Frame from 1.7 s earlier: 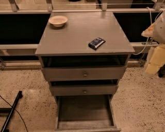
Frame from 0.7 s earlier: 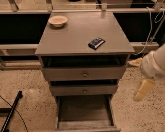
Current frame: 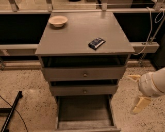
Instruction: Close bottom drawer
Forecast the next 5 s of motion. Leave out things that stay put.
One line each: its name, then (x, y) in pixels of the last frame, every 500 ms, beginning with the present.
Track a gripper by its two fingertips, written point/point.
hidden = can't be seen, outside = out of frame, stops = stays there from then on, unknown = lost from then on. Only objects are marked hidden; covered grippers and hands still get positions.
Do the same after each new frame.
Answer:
grey wooden drawer with knob: (86, 114) (86, 114) (86, 114) (86, 114) (86, 114) (86, 114) (86, 114) (86, 114) (86, 114) (85, 112) (85, 109)
robot gripper with yellow fingers: (127, 77)/(132, 113) (117, 83)/(122, 116) (106, 89)/(112, 119) (99, 95)/(105, 122) (97, 99)/(103, 124) (96, 106)/(101, 130) (96, 110)/(100, 131) (96, 113)/(100, 131) (95, 114)/(96, 131) (94, 116)/(94, 130) (93, 114)/(93, 125)

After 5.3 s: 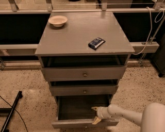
grey wooden drawer with knob: (85, 108) (85, 106) (85, 106) (85, 106) (85, 106) (85, 106) (85, 106) (85, 105) (85, 103) (84, 101) (84, 99)
robot gripper with yellow fingers: (92, 108)/(92, 124) (92, 103)/(91, 121) (94, 104)/(93, 127) (92, 114)/(92, 126) (92, 119)/(92, 124) (92, 122)/(92, 123) (92, 123)/(92, 124) (91, 122)/(91, 123) (90, 118)/(90, 119) (88, 115)/(88, 116) (87, 113)/(87, 114)

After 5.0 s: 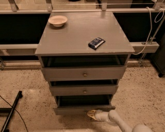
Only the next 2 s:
grey wooden drawer with knob: (84, 99) (84, 97) (84, 96) (84, 95) (84, 94)
robot gripper with yellow fingers: (87, 113)/(87, 114) (86, 109)/(86, 110) (86, 108)/(86, 109) (87, 106)/(87, 107) (87, 104)/(87, 105)

